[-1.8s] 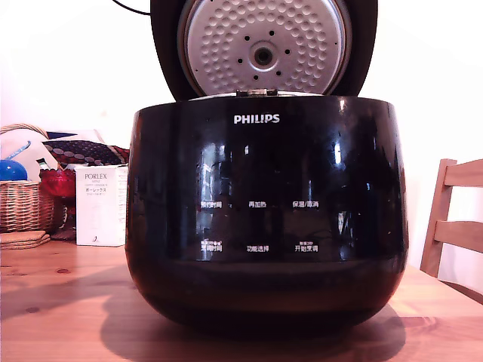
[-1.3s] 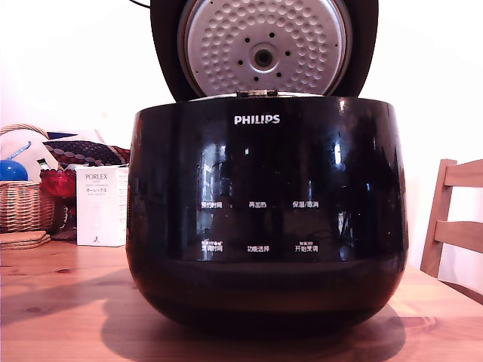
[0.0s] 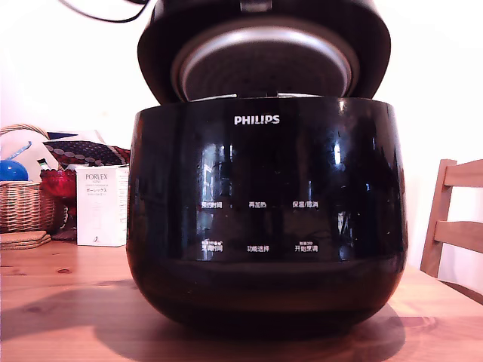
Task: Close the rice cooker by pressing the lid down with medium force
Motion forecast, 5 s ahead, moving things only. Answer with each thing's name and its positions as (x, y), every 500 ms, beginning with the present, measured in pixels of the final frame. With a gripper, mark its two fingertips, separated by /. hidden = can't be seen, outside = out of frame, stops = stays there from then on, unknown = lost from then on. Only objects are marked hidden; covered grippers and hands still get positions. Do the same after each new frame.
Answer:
black rice cooker lid: (264, 49) (264, 52) (265, 55) (265, 59) (265, 63) (266, 66) (266, 66) (266, 67) (266, 68) (266, 70) (266, 72)
black robot gripper: outside outside outside (214, 27)/(218, 21) (212, 34)/(217, 28) (210, 41)/(215, 35) (215, 37)/(221, 32) (210, 38)/(216, 34) (209, 39)/(215, 35) (213, 43)/(218, 38) (215, 46)/(221, 41)

